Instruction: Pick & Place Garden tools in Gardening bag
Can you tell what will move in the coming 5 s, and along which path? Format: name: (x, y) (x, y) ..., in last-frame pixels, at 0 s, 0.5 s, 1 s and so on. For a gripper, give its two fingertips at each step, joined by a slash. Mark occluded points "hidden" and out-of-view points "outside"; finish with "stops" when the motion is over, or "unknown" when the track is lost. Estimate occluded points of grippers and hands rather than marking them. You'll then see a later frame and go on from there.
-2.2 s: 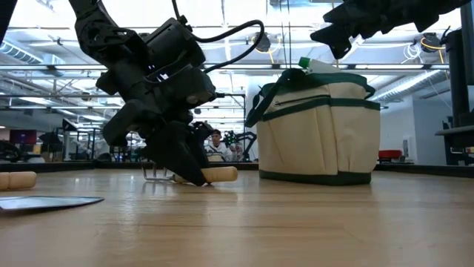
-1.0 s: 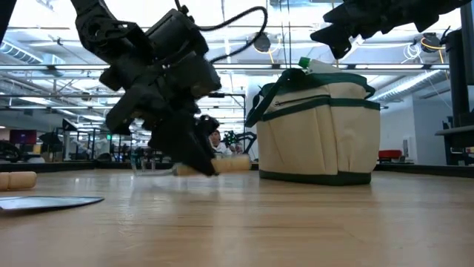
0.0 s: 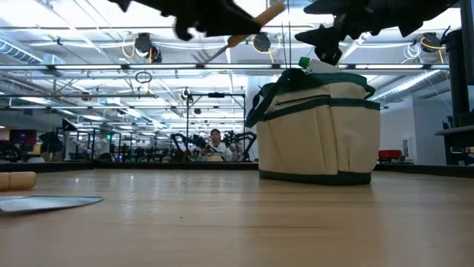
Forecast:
hand rake with wooden handle: (240, 36) (255, 55) (261, 57) (267, 58) (268, 56) (268, 54) (277, 60) (285, 65) (298, 70) (315, 75) (327, 79)
robot's left gripper: (261, 26)/(260, 29) (275, 42)/(275, 45) (282, 50)/(282, 53) (285, 46)/(287, 49) (288, 43)/(289, 46) (288, 44)/(289, 47) (289, 44)/(291, 46) (286, 45)/(290, 52) (266, 55)/(275, 62) (257, 77)/(266, 78) (271, 83)/(276, 78)
robot's right gripper: (308, 12)/(300, 35) (309, 40)/(306, 51) (304, 36)/(302, 47) (304, 37)/(302, 47) (302, 35)/(301, 41) (301, 37)/(300, 40) (304, 46)/(304, 49) (307, 51)/(307, 54) (337, 36)/(336, 39) (354, 57)/(353, 60) (355, 74)/(353, 75)

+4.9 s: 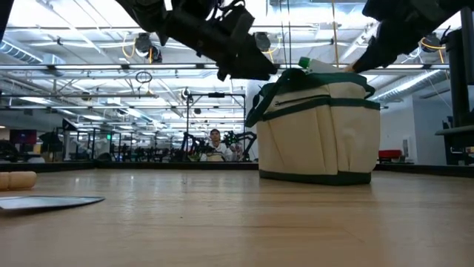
beige and green gardening bag: (317, 128) (317, 128) (316, 128) (315, 129) (312, 129) (310, 130) (306, 129) stops
robot's left gripper: (270, 78)/(275, 72) (272, 104)/(278, 100) (274, 106)/(276, 105) (271, 106)/(271, 106) (270, 106)/(271, 106) (270, 106)/(272, 105) (269, 107)/(271, 106) (269, 106)/(271, 106) (270, 99)/(277, 98) (261, 48)/(266, 43) (237, 52)/(239, 48)
robot's right gripper: (354, 66)/(353, 68) (348, 77)/(347, 78) (340, 88)/(337, 88) (336, 84)/(334, 83) (336, 101)/(332, 97) (338, 106)/(330, 97) (339, 81)/(331, 73) (342, 55)/(335, 54) (341, 54)/(336, 56) (348, 55)/(342, 60) (378, 52)/(368, 65)

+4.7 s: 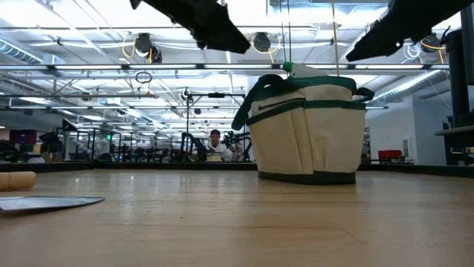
weeder with wooden handle: (12, 181) (12, 181) (12, 181) (12, 181) (12, 181) (12, 181) (12, 181) (10, 181) (50, 145) (157, 75) (233, 18)
robot's left gripper: (246, 49)/(250, 45) (235, 53)/(238, 50) (225, 54)/(227, 50) (150, 79)/(147, 67) (77, 88)/(76, 74) outside outside outside (84, 154)/(84, 151) (194, 62)/(194, 56) outside
robot's right gripper: (357, 50)/(349, 57) (406, 79)/(394, 95) (422, 99)/(411, 113) (392, 98)/(384, 105) (387, 89)/(378, 97) (385, 85)/(376, 94) (385, 84)/(375, 93) (385, 84)/(375, 92) (385, 84)/(375, 92) (384, 84)/(374, 91) (371, 64)/(359, 70)

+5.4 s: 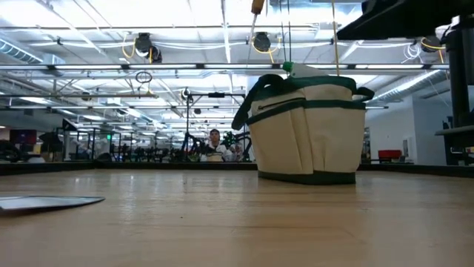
weeder with wooden handle: (257, 5) (276, 15) (295, 45) hidden hidden hidden hidden hidden hidden hidden hidden
robot's left gripper: outside outside outside (297, 41)/(295, 43) (287, 62)/(283, 65) (287, 65)/(281, 72) (290, 50)/(284, 58) (287, 26)/(282, 33) (286, 9)/(279, 14) outside/(273, 1) outside
robot's right gripper: (355, 35)/(342, 37) (337, 52)/(329, 51) (338, 54)/(330, 53) (339, 57)/(331, 56) (339, 57)/(331, 57) (339, 57)/(331, 57) (339, 57)/(331, 57) (340, 58)/(332, 59) (340, 59)/(333, 60) (340, 59)/(333, 61) (342, 62)/(335, 64)

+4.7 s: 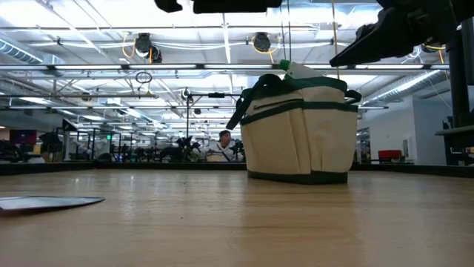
trowel with wooden handle: (33, 202) (33, 202) (33, 202) (33, 202) (33, 202) (33, 202) (33, 202) (34, 203) (37, 205) (39, 205) (46, 209)
robot's left gripper: outside/(264, 4) outside (200, 13)/(182, 4) (194, 55)/(181, 45) (160, 94)/(153, 77) (127, 115)/(123, 88) (35, 147)/(26, 106) outside outside outside outside
robot's right gripper: (341, 60)/(334, 62) (346, 58)/(337, 63) (367, 55)/(354, 67) (405, 96)/(389, 111) (399, 96)/(383, 109) (381, 94)/(366, 102) (346, 84)/(334, 85) (344, 85)/(332, 85) (343, 83)/(331, 83) (351, 78)/(335, 80) (351, 78)/(335, 80)

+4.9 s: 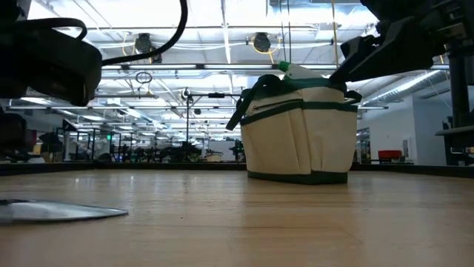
trowel with wooden handle: (40, 211) (86, 191) (123, 159) (184, 72) (226, 44) (240, 34) (254, 32) (257, 27) (255, 29) (255, 37) (254, 45)
robot's left gripper: outside (48, 213)/(41, 215) (119, 173)/(117, 173) (185, 72)/(184, 69) (219, 54)/(218, 53) (233, 39)/(232, 41) (247, 40)/(248, 43) (248, 36)/(249, 38) (247, 37)/(249, 39) (247, 40)/(248, 42) (246, 43)/(247, 45)
robot's right gripper: (351, 78)/(335, 80) (351, 78)/(335, 80) (351, 78)/(335, 80) (339, 54)/(323, 55) (310, 23)/(304, 30) outside/(290, 17) (289, 8)/(288, 24) (289, 17)/(289, 31) (288, 6)/(288, 20) (286, 9)/(287, 18) (286, 19)/(286, 19)

